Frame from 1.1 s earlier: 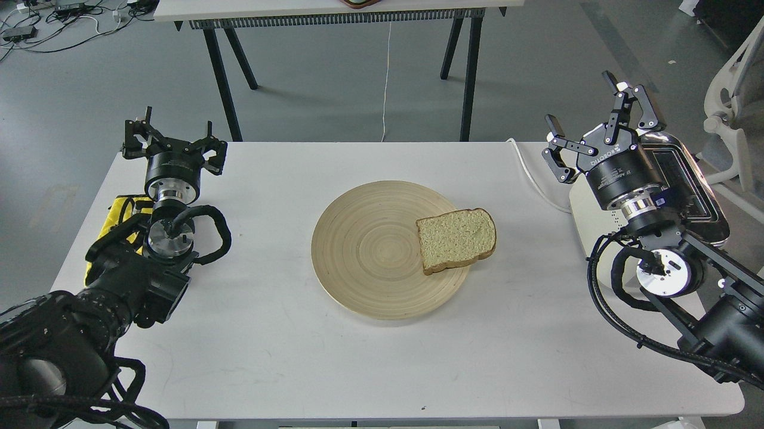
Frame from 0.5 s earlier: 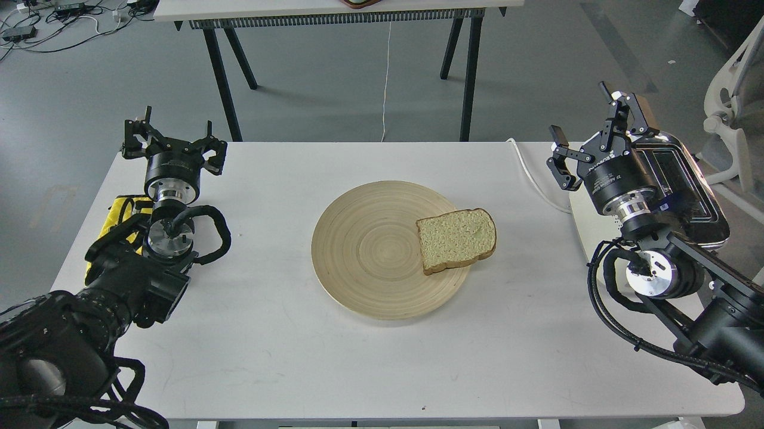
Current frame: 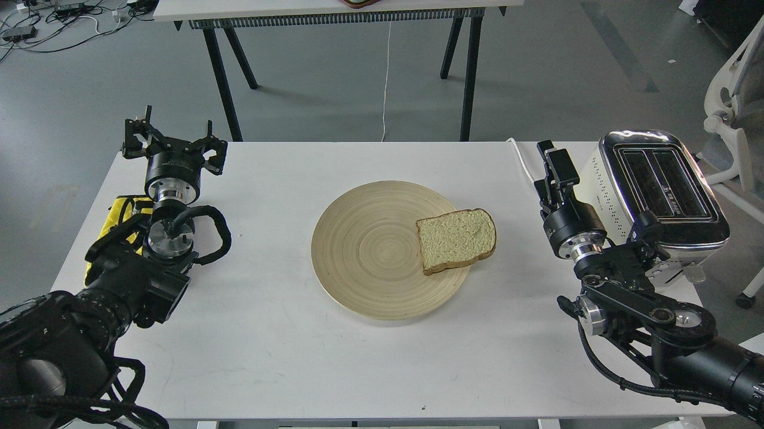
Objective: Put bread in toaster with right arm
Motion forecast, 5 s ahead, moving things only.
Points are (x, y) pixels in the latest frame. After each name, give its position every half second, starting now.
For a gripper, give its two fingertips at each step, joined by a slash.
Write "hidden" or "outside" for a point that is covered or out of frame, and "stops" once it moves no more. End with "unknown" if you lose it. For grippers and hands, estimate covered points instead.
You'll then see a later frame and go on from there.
slice of bread: (456, 240) (456, 240) (456, 240) (456, 238) (454, 235) (513, 152) (667, 94) (736, 133) (707, 151) (675, 162) (668, 166)
robot's right gripper: (518, 129)/(516, 164) (487, 182)/(497, 211) (462, 207)/(473, 228) (463, 215)/(466, 222) (456, 220)/(457, 221) (497, 142)/(497, 143) (686, 34)/(686, 35) (749, 90)/(749, 91) (705, 104)/(706, 105) (671, 119)/(672, 120) (655, 124)/(674, 134)

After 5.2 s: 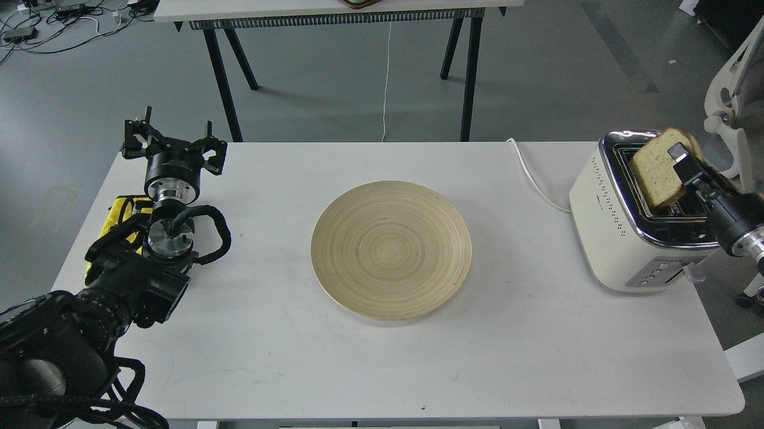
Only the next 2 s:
slice of bread: (665, 168) (649, 181) stops
robot's right gripper: (639, 126)/(668, 142) (638, 75)/(656, 99) (590, 33)/(565, 80) (506, 89)/(467, 129) unknown

